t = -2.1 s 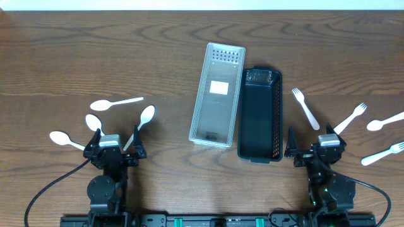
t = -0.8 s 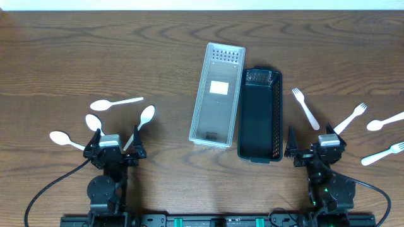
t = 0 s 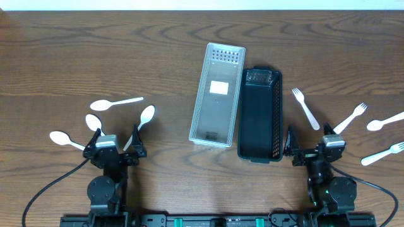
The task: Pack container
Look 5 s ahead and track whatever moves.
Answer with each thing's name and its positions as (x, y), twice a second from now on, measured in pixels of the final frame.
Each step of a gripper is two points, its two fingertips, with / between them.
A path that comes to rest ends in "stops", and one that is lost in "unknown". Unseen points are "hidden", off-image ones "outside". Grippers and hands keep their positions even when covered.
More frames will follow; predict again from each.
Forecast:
clear plastic basket: (217, 95) (217, 95) (217, 95) (217, 95) (217, 95) (217, 95) (216, 95) (213, 102) (209, 110) stops
black plastic basket: (260, 114) (260, 114) (260, 114) (260, 114) (260, 114) (260, 114) (260, 114) (256, 114) (251, 114) stops
robot's left gripper: (99, 129)/(134, 125) (101, 111)/(136, 109) (137, 79)/(163, 74) (192, 91)/(192, 91) (197, 103)/(198, 103) (201, 115)/(201, 115) (196, 135)/(196, 135) (196, 152)/(197, 152) (198, 157)/(198, 157) (198, 131)/(199, 131) (169, 95)/(170, 95)
robot's right gripper: (290, 127)/(324, 124) (283, 122)/(314, 116) (285, 103)/(299, 102) (294, 115)/(294, 115) (289, 122)/(289, 122) (288, 119)/(288, 119) (287, 117)/(287, 117) (275, 115)/(275, 115) (270, 115)/(271, 115) (284, 116)/(289, 116) (281, 108)/(288, 108)

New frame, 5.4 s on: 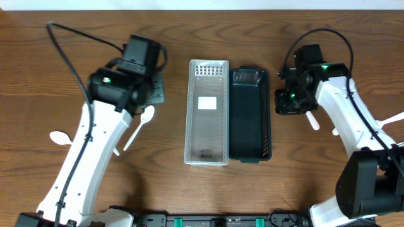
clear plastic basket: (208, 112) (203, 112) (199, 112) stops
black plastic basket: (250, 114) (245, 114) (241, 114) stops
white plastic fork: (306, 109) (306, 109) (306, 109) (306, 109) (306, 109) (306, 109) (306, 109) (306, 109) (306, 109) (307, 109) (300, 101)
robot's left gripper: (144, 90)/(145, 90) (127, 89)/(127, 88) (126, 88)/(129, 87) (100, 90)/(137, 80) (96, 91)/(133, 80) (94, 92)/(131, 81) (94, 95)/(131, 84) stops
robot's right gripper: (277, 111)/(284, 110) (268, 117)/(275, 116) (269, 114)/(284, 112) (293, 92)/(325, 87) (304, 96)/(334, 91) (294, 100)/(319, 91) (281, 105)/(304, 95) (295, 104)/(309, 99) (295, 99)/(308, 95) (298, 98)/(304, 96) (293, 90)/(298, 88)

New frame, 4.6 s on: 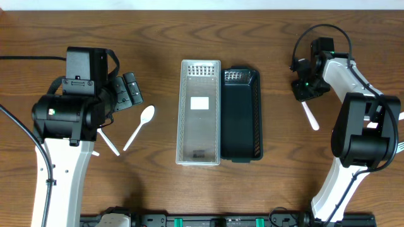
white plastic fork: (307, 109) (291, 99) (251, 98) (236, 118) (227, 118) stops
white plastic fork: (350, 119) (350, 119) (350, 119) (350, 119) (350, 119) (350, 119) (350, 119) (350, 119) (348, 117) (345, 121) (300, 92)
robot's right gripper: (298, 98)/(304, 96) (288, 73)/(295, 72) (242, 80)/(249, 80) (230, 98)/(247, 98) (275, 59)/(304, 67) (354, 73)/(375, 96) (348, 96)/(370, 116) (346, 101)/(363, 115) (350, 105)/(358, 112) (349, 111)/(354, 114) (302, 75)/(308, 77)

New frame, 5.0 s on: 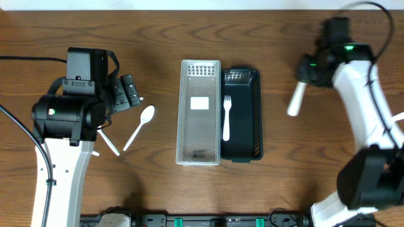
white plastic fork: (300, 92) (252, 114) (233, 121) (234, 119) stops
white plastic spoon: (388, 120) (388, 120) (388, 120) (388, 120) (388, 120) (388, 120) (387, 120) (381, 115) (376, 110) (303, 84) (252, 89)
robot's right gripper: (302, 75)/(308, 77) (234, 96)/(240, 97) (244, 81)/(266, 86) (368, 74)/(383, 102) (364, 104)/(378, 129) (369, 107)/(383, 133) (368, 110)/(381, 132) (371, 119)/(376, 126) (361, 113)/(366, 120) (294, 67)/(303, 70) (238, 99)/(246, 101)

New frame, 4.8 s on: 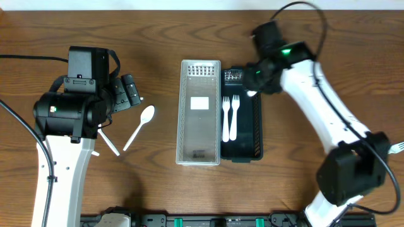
white plastic spoon: (261, 78) (245, 100) (247, 108) stops
white plastic spoon: (140, 127) (140, 127) (140, 127) (140, 127) (140, 127) (140, 127) (142, 129) (146, 118) (150, 99) (176, 114) (196, 127)
robot's left gripper: (90, 100)/(128, 89) (90, 100)/(128, 89) (89, 100)/(129, 98) (114, 101)/(146, 105) (127, 122)/(154, 129) (131, 123)/(157, 132) (139, 126)/(150, 130) (143, 132)/(143, 132) (151, 94)/(152, 94) (197, 108)/(198, 109) (173, 96)/(189, 97)
robot's right gripper: (249, 86)/(257, 87) (232, 111)/(248, 113) (230, 94)/(262, 94) (272, 87)/(310, 92) (290, 85)/(328, 93) (295, 85)/(332, 93) (307, 83)/(343, 94) (322, 82)/(356, 99) stops

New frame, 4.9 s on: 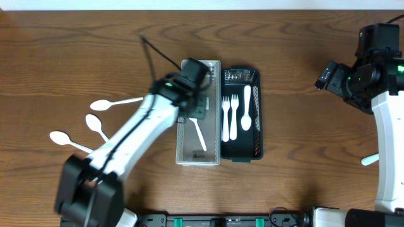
white plastic spoon: (116, 103) (116, 103) (116, 103) (116, 103) (116, 103) (116, 103) (117, 108) (126, 101) (135, 95) (147, 93) (178, 109)
robot's left gripper: (187, 107)/(200, 109) (90, 90)/(103, 59) (105, 104)/(104, 74) (119, 116)/(115, 91) (123, 116)/(115, 96) (122, 119)/(113, 100) (121, 118)/(116, 107) (119, 115)/(118, 114) (120, 108)/(120, 108) (149, 85)/(150, 85) (199, 106)/(202, 107)

